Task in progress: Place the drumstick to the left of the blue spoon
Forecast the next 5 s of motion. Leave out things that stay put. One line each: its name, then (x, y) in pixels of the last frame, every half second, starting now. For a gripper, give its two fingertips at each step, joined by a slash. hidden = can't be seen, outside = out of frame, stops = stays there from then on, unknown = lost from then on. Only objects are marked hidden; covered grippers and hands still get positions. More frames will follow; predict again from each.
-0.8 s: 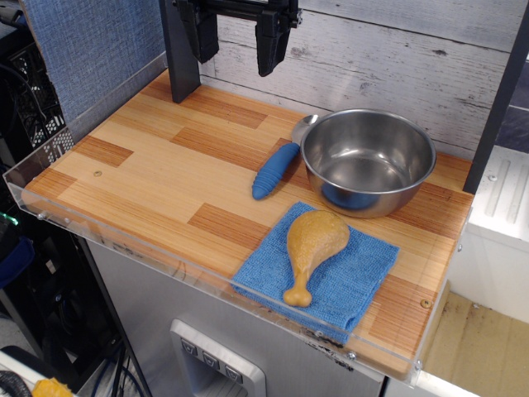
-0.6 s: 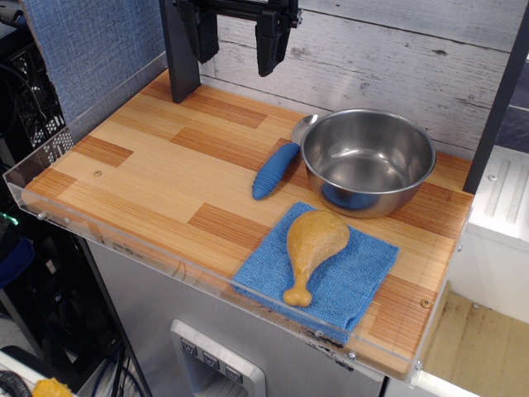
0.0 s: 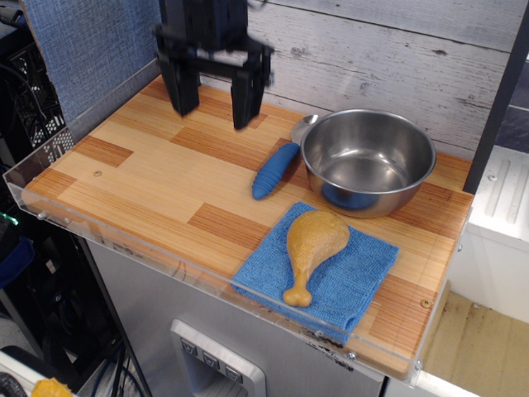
toy chicken drumstick: (313, 249) (313, 249) (313, 249) (312, 248) (297, 231) (266, 191) (234, 152) (212, 120) (226, 121) (230, 120) (245, 124)
black robot gripper: (185, 114)/(241, 128) (226, 180)/(286, 201) (254, 226)/(316, 252) (260, 242)/(321, 269) (251, 238)/(306, 264) (227, 205)/(273, 226) (203, 171)/(239, 188) (187, 144)/(215, 157) (200, 142)/(225, 154) (203, 139)/(226, 151) (203, 148)/(224, 159)

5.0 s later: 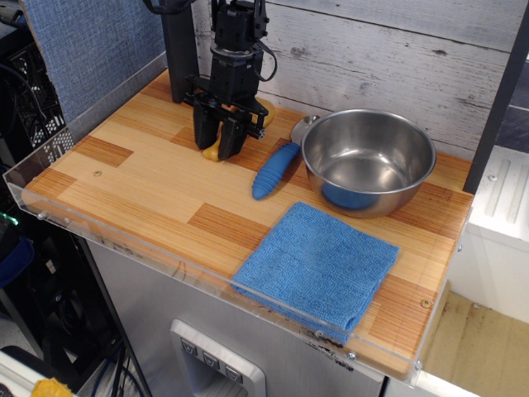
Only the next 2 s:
black robot gripper: (203, 148)/(224, 159) (176, 110)/(217, 127) (173, 102)/(228, 118) (169, 126)/(229, 140) (170, 127)/(231, 141)

